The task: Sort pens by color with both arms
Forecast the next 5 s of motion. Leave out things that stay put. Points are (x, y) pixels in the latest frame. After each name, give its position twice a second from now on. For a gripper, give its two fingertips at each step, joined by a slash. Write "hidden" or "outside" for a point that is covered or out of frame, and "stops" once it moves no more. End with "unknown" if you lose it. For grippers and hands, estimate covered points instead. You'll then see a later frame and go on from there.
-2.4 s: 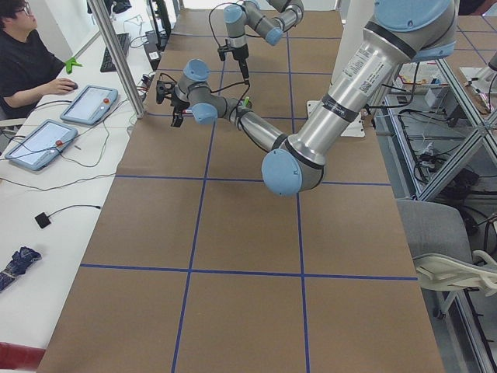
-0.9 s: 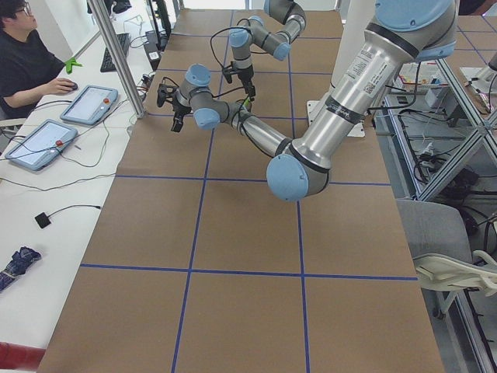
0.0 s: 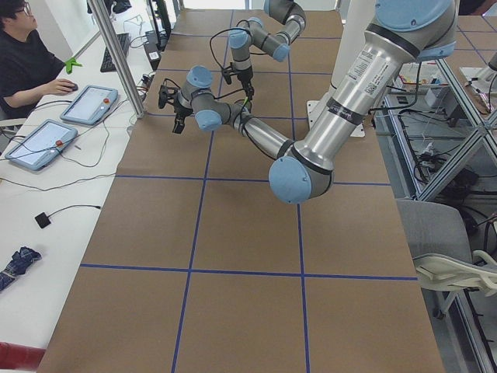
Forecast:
green marker pen: (245, 110) (244, 108) (243, 106) (242, 91) hidden hidden hidden hidden hidden hidden hidden
robot's left gripper: (175, 132)/(177, 114) (175, 132)/(177, 114) (175, 132)/(177, 114) (175, 131)/(177, 113) (176, 128)/(178, 110) (176, 129)/(178, 111) (177, 133)/(178, 115) (177, 136)/(179, 118) (178, 137)/(179, 119) (177, 140)/(178, 122) (176, 143)/(178, 125)
robot's right gripper: (251, 101)/(249, 98) (251, 100)/(250, 98) (251, 98)/(250, 96) (254, 83)/(253, 81) (246, 65)/(245, 63) (230, 66)/(230, 64) (214, 77)/(215, 76) (197, 96)/(198, 95) (198, 108)/(199, 106) (198, 112)/(199, 110) (197, 112)/(199, 109)

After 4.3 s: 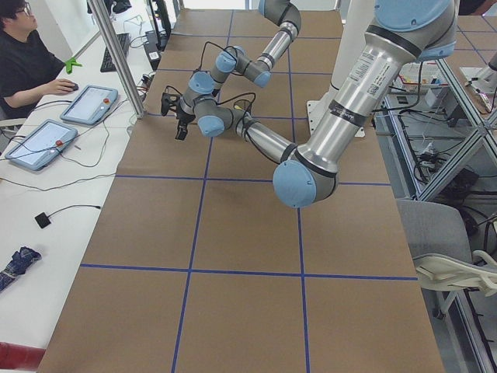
robot's left gripper: (178, 138)/(179, 120) (177, 142)/(178, 124) (176, 141)/(177, 123) (186, 134)/(187, 116) (215, 115)/(213, 98) (232, 109)/(227, 95) (230, 104)/(225, 92) (233, 109)/(228, 98) (234, 111)/(231, 104) (237, 111)/(234, 105) (238, 110)/(236, 105)
robot's right gripper: (199, 111)/(200, 109) (198, 112)/(199, 110) (196, 112)/(199, 104) (191, 93)/(196, 84) (193, 80)/(199, 70) (195, 76)/(201, 67) stops

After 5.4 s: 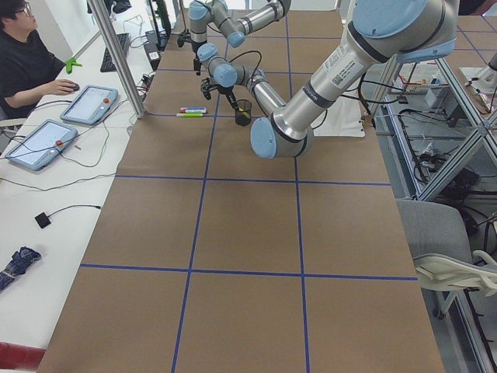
yellow marker pen: (244, 113) (245, 112) (243, 108) (234, 99) (225, 89) (211, 88) (191, 96) (171, 104) (160, 110) (165, 111) (170, 111)
robot's left gripper: (238, 110)/(236, 105) (238, 109)/(237, 107) (241, 103)/(240, 101) (245, 88)/(244, 85) (223, 78)/(222, 76) (189, 73)/(189, 70) (168, 84)/(167, 81) (160, 99)/(160, 96) (168, 109)/(167, 106) (172, 110)/(172, 106) (177, 110)/(176, 107)

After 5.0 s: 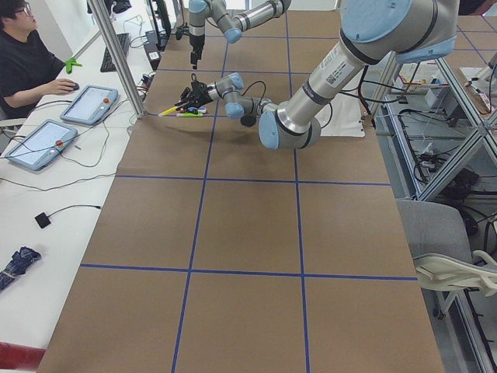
yellow marker pen: (169, 111) (173, 110) (177, 114) (180, 120) stops
robot's left gripper: (176, 110)/(175, 107) (180, 109)/(179, 105) (181, 111)/(180, 104) (185, 104)/(184, 88) (180, 100)/(182, 87) (167, 109)/(169, 94) (154, 135)/(162, 120) (137, 164)/(152, 150) (133, 202)/(152, 185) (154, 238)/(170, 217) (172, 263)/(185, 239)
robot's right gripper: (196, 69)/(200, 60) (196, 69)/(200, 60) (196, 69)/(200, 60) (195, 68)/(199, 59) (192, 60)/(195, 51) (192, 51)/(195, 42) (197, 42)/(199, 35) (204, 30)/(207, 22) (211, 16)/(215, 10) (219, 10)/(223, 5) (232, 8)/(236, 3)

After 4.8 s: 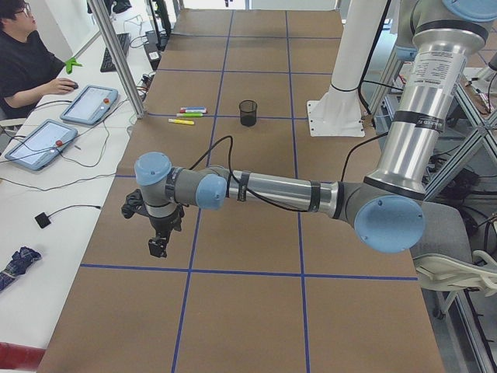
robot's left gripper: (163, 254)/(177, 230) (184, 271)/(194, 245) (188, 263)/(195, 237) (192, 263)/(198, 237) (190, 263)/(197, 236) (190, 263)/(196, 236) (189, 262)/(196, 236) (191, 263)/(197, 236) (196, 266)/(202, 239) stops
robot's right gripper: (227, 8)/(232, 3) (236, 7)/(241, 2) stops

